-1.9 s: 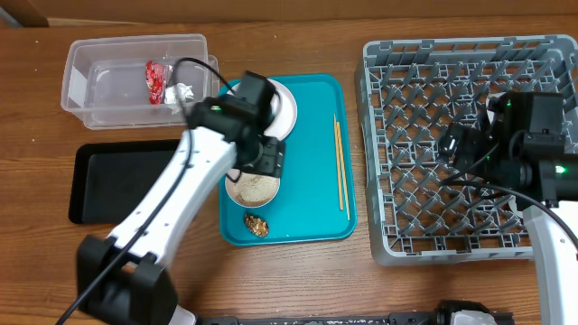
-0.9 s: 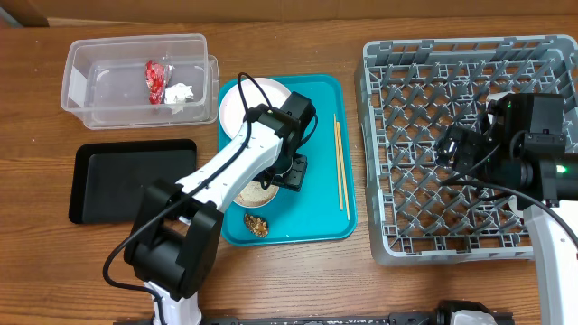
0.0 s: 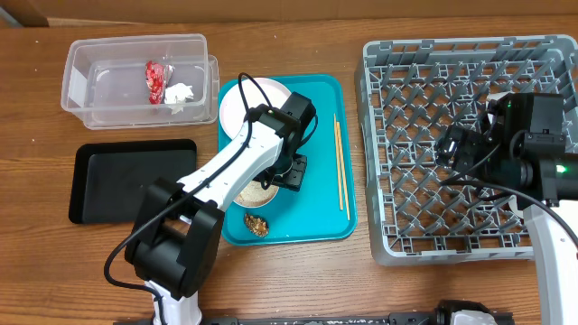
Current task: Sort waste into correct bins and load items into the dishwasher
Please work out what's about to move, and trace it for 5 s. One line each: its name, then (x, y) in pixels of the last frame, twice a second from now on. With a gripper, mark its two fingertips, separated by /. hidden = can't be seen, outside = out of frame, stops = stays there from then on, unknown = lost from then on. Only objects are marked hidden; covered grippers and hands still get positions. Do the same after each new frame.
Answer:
small pink bowl: (253, 183) (252, 183) (251, 183) (236, 177) (199, 164) (165, 153) (160, 147) (155, 142) stops
white rice: (254, 187) (253, 187) (252, 187) (236, 182) (196, 170) (159, 164) (156, 174) (153, 182) stops
robot's left gripper: (269, 180)/(293, 185) (268, 186)/(290, 191) (278, 186)/(283, 187) (277, 185)/(277, 185) (232, 157)/(232, 157) (172, 144)/(173, 144) (156, 144)/(156, 143) (152, 140)/(152, 140) stops

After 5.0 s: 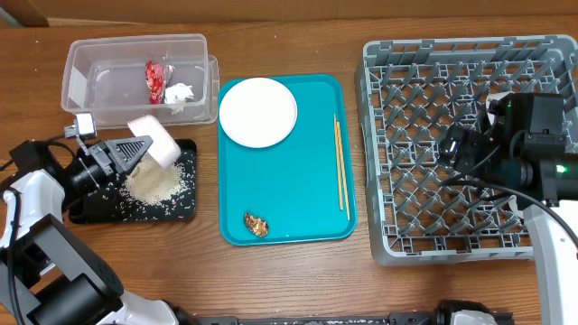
small pink bowl: (154, 141) (194, 147) (282, 173) (297, 184) (295, 179) (295, 179) (303, 163) (332, 106) (510, 25) (520, 59) (498, 78)
robot's left gripper: (151, 138)/(150, 138) (193, 142)/(193, 142) (297, 180)/(297, 180) (283, 168)/(311, 182) (195, 137)/(235, 131) (160, 152)/(201, 134) stops
robot's right gripper: (441, 147)/(490, 162) (441, 147)/(490, 162) (441, 147)/(490, 162) (440, 147)/(489, 162) (402, 124)/(443, 134) (305, 165)/(344, 165) (322, 185)/(322, 185) (365, 112)/(365, 112) (538, 34)/(539, 34) (530, 70)/(530, 70) (503, 95)/(503, 95)

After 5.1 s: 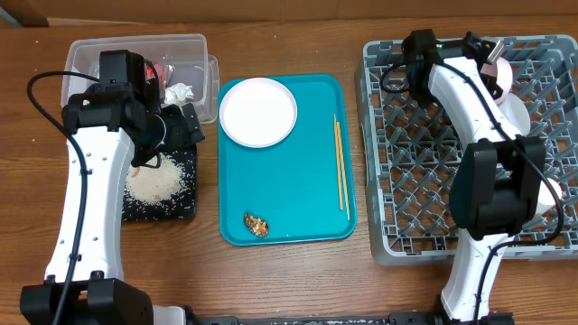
small pink bowl: (494, 80) (469, 88) hidden (435, 120) stops
robot's right gripper: (499, 97)/(499, 97) (474, 112)/(475, 112) (449, 139)/(456, 142) (449, 118)/(470, 131) (393, 127)/(423, 138) (336, 141)/(368, 144) (313, 164)/(345, 163) (313, 180)/(344, 178) (314, 187)/(342, 186) (327, 188)/(332, 189) (329, 189)/(331, 189)

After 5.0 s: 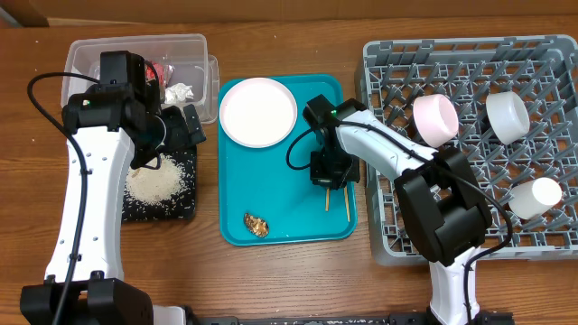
wooden chopstick: (331, 162) (340, 171) (374, 146) (390, 159) (391, 168) (391, 169) (388, 173) (384, 174) (380, 176) stops
robot's right gripper: (329, 189)/(331, 189) (341, 196)/(342, 196) (392, 153)/(392, 153) (395, 190)/(395, 190) (394, 189)/(394, 189) (393, 188)/(393, 188) (391, 194)/(392, 194) (387, 193)/(394, 192) (385, 194)/(402, 192) (385, 164)/(405, 162) (314, 146)/(339, 141)

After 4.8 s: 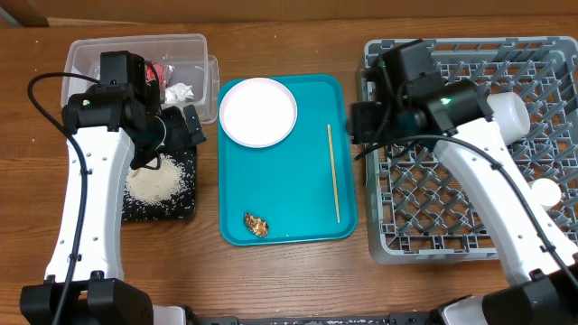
wooden chopstick: (333, 173) (333, 173) (333, 173) (333, 173) (332, 173) (329, 173) (328, 174) (327, 174) (329, 170) (356, 155) (396, 156)
robot's right gripper: (341, 129)/(367, 126) (310, 168)/(335, 164) (314, 182)/(338, 180) (316, 184)/(339, 182) (318, 184)/(337, 182) (324, 185)/(333, 184) (327, 186)/(331, 185) (327, 187)/(331, 186) (330, 188)/(331, 188) (361, 149)/(361, 149) (397, 166)/(397, 166)

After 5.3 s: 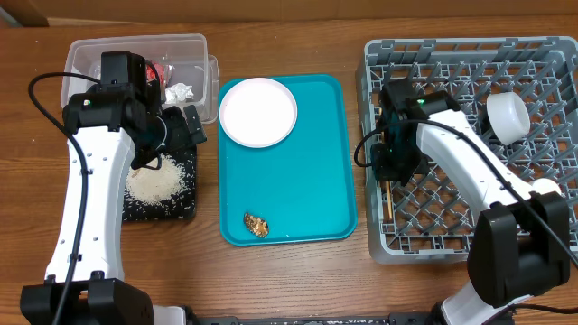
pale pink round plate: (258, 112) (258, 112) (258, 112) (258, 112) (258, 112) (258, 112) (265, 116) (281, 125) (285, 131) (322, 102) (387, 42)
robot's left gripper: (160, 154)/(203, 134) (160, 154)/(203, 135) (172, 140)/(216, 126) (230, 124)/(276, 130) (160, 141)/(207, 128) (124, 153)/(167, 128) stops
robot's right gripper: (388, 179)/(388, 179) (384, 181)/(393, 180) (428, 131)/(458, 139) (444, 141)/(478, 153) (392, 98)/(426, 101) (301, 87)/(331, 84) (295, 119)/(320, 119) (319, 134)/(325, 134) (324, 134)/(324, 134) (348, 107)/(349, 107) (463, 44)/(464, 44)

